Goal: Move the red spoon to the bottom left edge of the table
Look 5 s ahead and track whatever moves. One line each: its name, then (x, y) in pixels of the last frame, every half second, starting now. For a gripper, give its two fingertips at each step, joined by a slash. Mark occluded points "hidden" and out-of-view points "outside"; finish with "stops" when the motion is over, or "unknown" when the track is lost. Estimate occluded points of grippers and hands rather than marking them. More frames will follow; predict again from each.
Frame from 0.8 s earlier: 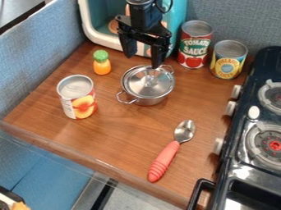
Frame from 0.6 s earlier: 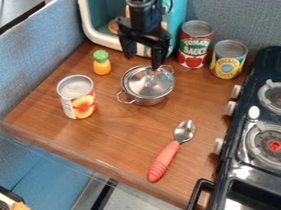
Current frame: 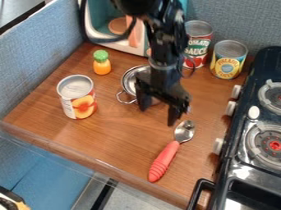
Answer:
red-handled spoon: (171, 150) (171, 150) (171, 150) (170, 146) (144, 112) (112, 73) (71, 61) (47, 68) (58, 82) (76, 96) (94, 116)
peach can: (77, 97) (77, 97) (77, 97) (77, 97) (77, 97) (77, 97) (77, 97) (77, 97) (87, 105) (100, 116) (102, 118)
black robot gripper: (143, 110)/(171, 125) (141, 147)/(169, 166) (144, 161)/(168, 179) (147, 163)/(164, 174) (122, 130)/(137, 139) (90, 91)/(104, 98) (48, 77)/(62, 84) (23, 82)/(36, 89) (32, 97)/(42, 104) (47, 112)/(54, 120) (63, 134)/(70, 142)

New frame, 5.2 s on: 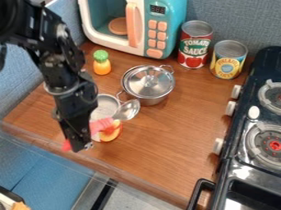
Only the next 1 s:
red-handled spoon: (101, 125) (68, 90) (64, 105)
black robot gripper: (69, 143)/(77, 151) (39, 109)/(50, 117) (39, 121)/(52, 129)

